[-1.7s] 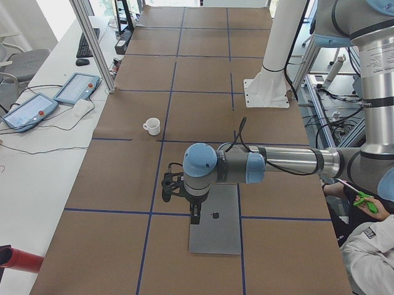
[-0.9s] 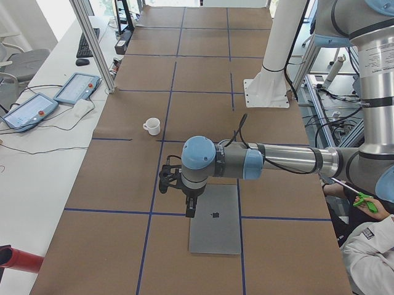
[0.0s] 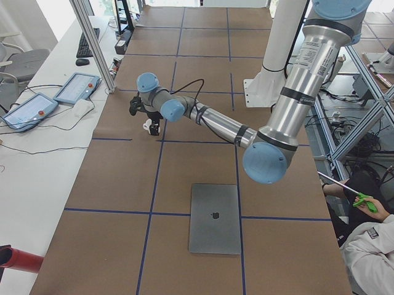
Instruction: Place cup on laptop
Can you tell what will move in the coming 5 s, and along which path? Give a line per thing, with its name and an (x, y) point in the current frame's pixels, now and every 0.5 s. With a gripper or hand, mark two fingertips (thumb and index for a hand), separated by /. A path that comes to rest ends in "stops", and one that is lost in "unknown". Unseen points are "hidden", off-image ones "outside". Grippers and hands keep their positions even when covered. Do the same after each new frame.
white cup: (153, 127) (153, 127) (153, 127) (154, 127) (155, 128) (162, 137) (178, 156) (194, 175) (202, 194) (208, 211) (210, 213)
robot gripper: (154, 135)/(156, 132) (146, 132)/(149, 130) (139, 128)/(142, 129) (140, 128)/(143, 129) (141, 128)/(145, 129) (148, 137)/(152, 138) (162, 157)/(166, 158) (177, 177)/(181, 178) (186, 197)/(190, 198) (193, 218)/(197, 218) (196, 220)/(200, 221)

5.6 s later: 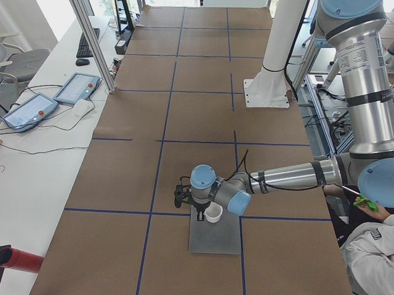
robot gripper: (199, 221)/(203, 221) (200, 220)/(204, 220) (200, 221)/(202, 219) (198, 223)/(199, 219) (192, 227)/(193, 222) (186, 231)/(188, 225) stops
human hand on the right: (360, 205)/(356, 198) (360, 205)/(356, 198) (360, 205)/(356, 198) (360, 204)/(356, 198) (361, 202)/(355, 198) (361, 199)/(354, 197) (363, 200)/(355, 200) (364, 200)/(356, 203) stops

